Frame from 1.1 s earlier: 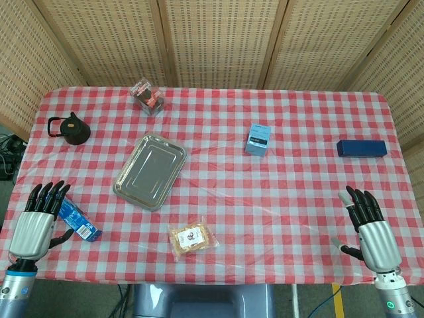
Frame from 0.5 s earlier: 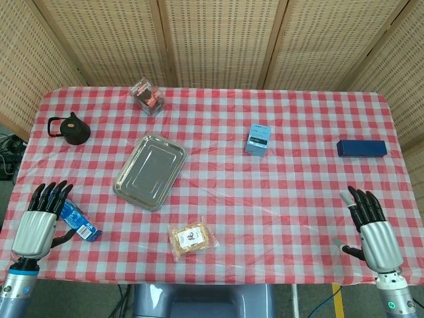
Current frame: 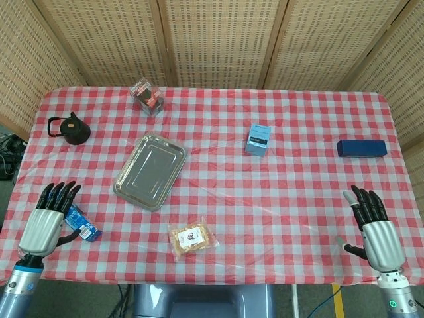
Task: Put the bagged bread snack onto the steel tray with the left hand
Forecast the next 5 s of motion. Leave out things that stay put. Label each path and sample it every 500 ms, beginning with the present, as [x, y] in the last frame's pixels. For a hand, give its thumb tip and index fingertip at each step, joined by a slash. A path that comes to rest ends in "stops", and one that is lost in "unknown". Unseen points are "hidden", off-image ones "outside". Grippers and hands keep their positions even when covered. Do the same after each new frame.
bagged bread snack: [192, 238] [192, 238] [192, 238] [192, 238] [193, 239] [194, 237] [177, 210] [155, 180] [150, 171] stops
left robot hand: [79, 230]/[80, 185] [115, 231]/[133, 190] [146, 238]/[178, 206] [165, 243]/[201, 216] [184, 242]/[215, 222] [193, 239]/[212, 226] [173, 217]/[190, 198] [149, 190]/[164, 164] [142, 181]/[156, 149] [132, 181]/[145, 140] [103, 191]/[106, 146]
right robot hand: [337, 238]/[344, 192] [341, 236]/[350, 190] [350, 231]/[365, 185] [355, 229]/[373, 183] [358, 229]/[376, 181] [359, 228]/[380, 181] [357, 229]/[376, 182] [353, 230]/[371, 183] [351, 230]/[368, 184] [349, 231]/[364, 184] [346, 233]/[360, 186]

